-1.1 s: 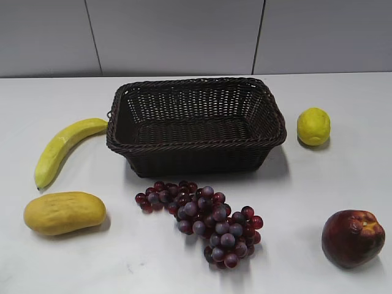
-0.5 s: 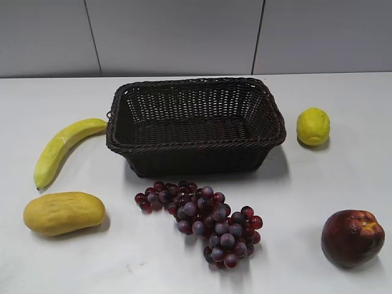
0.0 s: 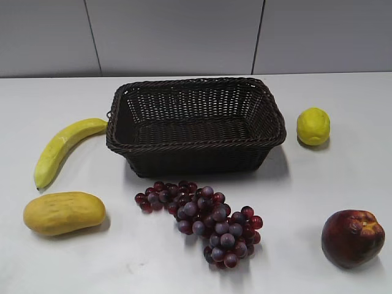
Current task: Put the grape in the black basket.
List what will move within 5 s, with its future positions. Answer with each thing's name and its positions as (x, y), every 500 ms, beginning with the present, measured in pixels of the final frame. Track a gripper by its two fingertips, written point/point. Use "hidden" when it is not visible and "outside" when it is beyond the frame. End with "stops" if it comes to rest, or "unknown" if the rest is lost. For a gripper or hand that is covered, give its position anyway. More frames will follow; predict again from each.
bunch of purple grapes: (206, 219) (206, 219) (206, 219) (206, 219) (208, 221) (213, 227) (220, 223) (240, 171) (250, 64) (208, 52) (196, 114)
robot's left gripper: outside outside (35, 118)/(51, 160) (166, 168)/(144, 218) (213, 198)/(188, 237) (226, 208)/(203, 243) (219, 218)/(211, 232) (229, 164)/(222, 180) outside/(233, 19) (192, 46)/(192, 59) (192, 89)/(196, 112)

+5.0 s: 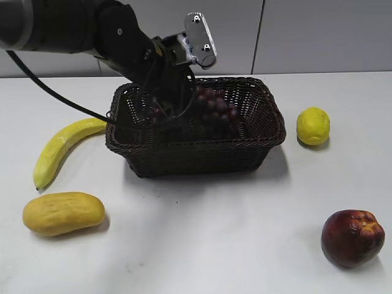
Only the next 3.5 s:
bunch of purple grapes: (197, 113) (186, 126) stops
robot's left gripper: (192, 90)/(196, 109) (177, 62)/(188, 94) (59, 60)/(88, 75) outside outside outside stops

